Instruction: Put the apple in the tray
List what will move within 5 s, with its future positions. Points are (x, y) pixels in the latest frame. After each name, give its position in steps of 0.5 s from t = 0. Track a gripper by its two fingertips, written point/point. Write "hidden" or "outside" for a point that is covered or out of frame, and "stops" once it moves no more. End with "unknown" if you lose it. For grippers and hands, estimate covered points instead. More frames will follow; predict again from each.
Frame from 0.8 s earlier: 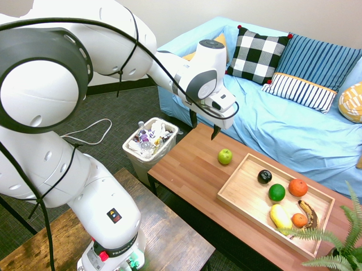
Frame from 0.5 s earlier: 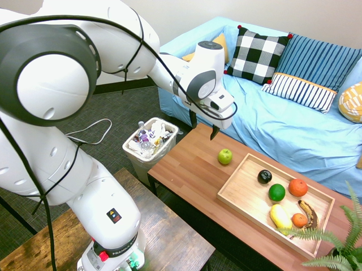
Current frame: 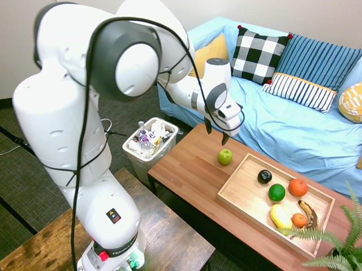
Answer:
green apple: (225, 156) (225, 156) (225, 156) (225, 156) (227, 157) (243, 160) (252, 178) (251, 192) (249, 195) stops
gripper: (226, 145)/(214, 134) (231, 150)/(220, 140) (232, 157)/(222, 147) (231, 163)/(222, 153) (231, 162)/(223, 153) (247, 157)/(239, 148) (259, 189)/(251, 177) (255, 202)/(248, 190) (254, 202)/(248, 190) (252, 202)/(245, 190) (256, 204)/(247, 188)

